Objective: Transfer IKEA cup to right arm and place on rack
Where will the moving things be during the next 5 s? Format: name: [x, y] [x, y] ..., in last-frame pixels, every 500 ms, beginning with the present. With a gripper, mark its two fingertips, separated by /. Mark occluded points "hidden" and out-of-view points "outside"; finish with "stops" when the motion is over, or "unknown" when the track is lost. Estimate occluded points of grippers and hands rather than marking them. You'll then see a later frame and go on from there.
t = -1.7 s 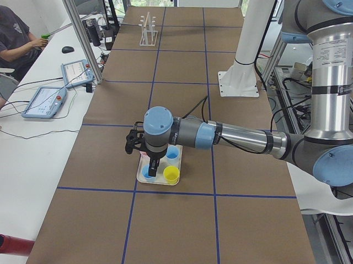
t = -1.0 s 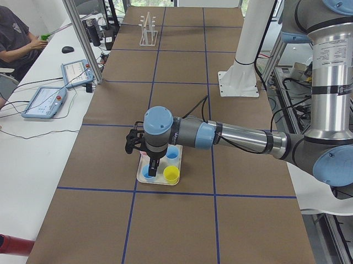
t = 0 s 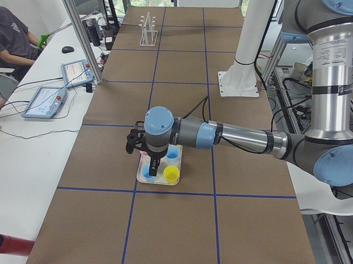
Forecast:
robot's left gripper: [154, 172]/[158, 152] [154, 171]/[158, 152] [155, 170]/[160, 151] [160, 167]/[165, 149] [170, 174]/[175, 156] [174, 184]/[178, 167] [169, 191]/[173, 174] [169, 190]/[173, 174] [169, 191]/[173, 177] [169, 184]/[170, 181] [169, 175]/[170, 175]

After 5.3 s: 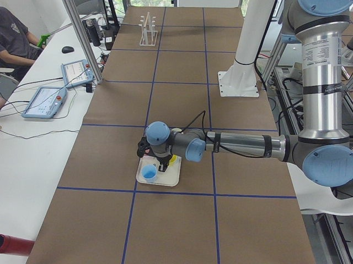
yellow cup: [169, 157] [163, 139] [156, 120] [153, 102] [155, 84] [157, 66] [158, 56] [160, 46] [163, 38] [167, 32] [172, 27]
robot's left gripper: [167, 166]/[168, 165] [163, 148]/[163, 147] [153, 127]/[153, 127] [154, 101]/[154, 101] [157, 82]/[157, 82] [158, 70]/[158, 69] [160, 59]/[160, 59] [161, 51]/[161, 51] [165, 44]/[164, 43] [169, 38]/[169, 37] [175, 32]/[175, 32]
robot's right gripper: [173, 5]/[173, 2] [172, 6]/[172, 3] [171, 8]/[171, 6] [168, 12]/[167, 10] [164, 14]/[164, 13] [161, 16]/[163, 17] [162, 19]/[164, 21] [165, 18]/[167, 23] [169, 18]/[171, 27] [175, 17]/[177, 29] [176, 15]/[178, 28]

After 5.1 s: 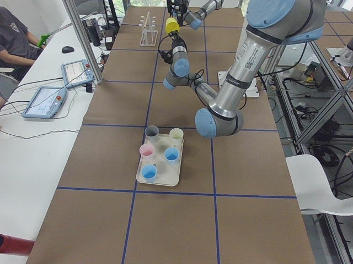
yellow cup: [172, 26] [175, 25] [178, 24] [181, 24] [182, 23] [182, 23] [182, 23] [182, 22] [178, 22] [166, 20] [158, 18]
robot's left gripper: [176, 32]/[176, 31] [180, 30]/[180, 29] [184, 29]/[183, 29] [186, 29]/[185, 28] [186, 28]/[186, 28] [186, 28]/[185, 27] [186, 30]/[181, 25] [184, 38]/[175, 29] [171, 49]/[161, 38] [160, 69]/[155, 55] [152, 86]/[151, 70]
robot's right gripper: [176, 14]/[178, 28] [177, 13]/[178, 27] [178, 13]/[180, 27] [179, 14]/[181, 28] [180, 15]/[181, 28] [180, 17]/[181, 27] [180, 16]/[181, 27] [181, 16]/[181, 26] [178, 16]/[178, 26] [165, 19]/[165, 24] [156, 14]/[156, 16]

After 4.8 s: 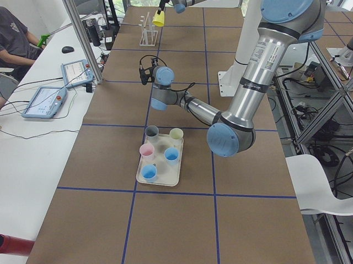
yellow cup: [159, 19] [158, 16] [157, 14] [157, 17] [157, 19] [156, 22] [155, 24] [153, 29] stops
robot's left gripper: [156, 78]/[153, 63] [149, 93]/[149, 78] [148, 96]/[148, 81] [148, 96]/[148, 81] [148, 96]/[148, 81] [148, 96]/[148, 81] [148, 97]/[148, 82] [148, 100]/[148, 85] [140, 117]/[143, 102] [140, 153]/[146, 138] [144, 176]/[152, 161]
robot's right gripper: [159, 16]/[158, 19] [154, 13]/[154, 14] [157, 16]/[157, 14] [158, 20]/[159, 18] [156, 20]/[157, 17] [154, 22]/[155, 19] [153, 25]/[154, 22] [152, 26]/[153, 22] [152, 25]/[153, 20] [156, 22]/[157, 18] [157, 21]/[157, 17]

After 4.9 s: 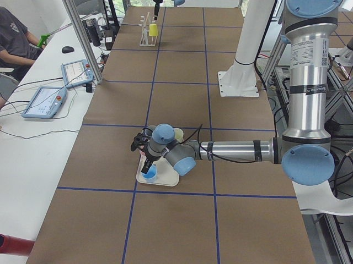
robot's left gripper: [144, 173]/[152, 158] [143, 186]/[151, 170] [141, 187]/[147, 170] [143, 189]/[148, 175] [146, 186]/[149, 177] [149, 178]/[149, 177] [141, 167]/[141, 166] [144, 141]/[144, 141] [150, 103]/[150, 103] [157, 71]/[157, 70] [166, 47]/[166, 47]
robot's right gripper: [156, 21]/[157, 17] [157, 21]/[158, 18] [157, 21]/[158, 18] [157, 21]/[158, 18] [157, 21]/[158, 18] [157, 22]/[158, 18] [157, 22]/[158, 19] [157, 23]/[159, 22] [159, 21]/[162, 24] [165, 19]/[167, 26] [170, 18]/[173, 26]

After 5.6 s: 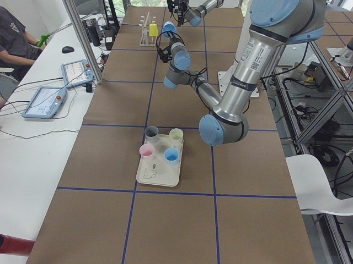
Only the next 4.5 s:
light blue cup: [169, 30] [176, 26] [181, 24] [183, 22] [184, 22] [184, 22] [184, 22] [176, 18] [168, 13] [159, 9]
robot's left gripper: [173, 36]/[173, 35] [179, 33]/[179, 32] [184, 30]/[184, 30] [186, 29]/[186, 29] [187, 29]/[187, 28] [187, 28]/[187, 28] [187, 30]/[183, 26] [180, 40]/[174, 30] [173, 48]/[167, 36] [162, 60]/[157, 47]
robot's right gripper: [178, 14]/[180, 26] [179, 12]/[183, 26] [181, 13]/[184, 27] [182, 13]/[185, 27] [182, 15]/[185, 27] [181, 15]/[184, 28] [182, 16]/[184, 26] [178, 14]/[180, 24] [167, 12]/[168, 19] [158, 7]/[158, 11]

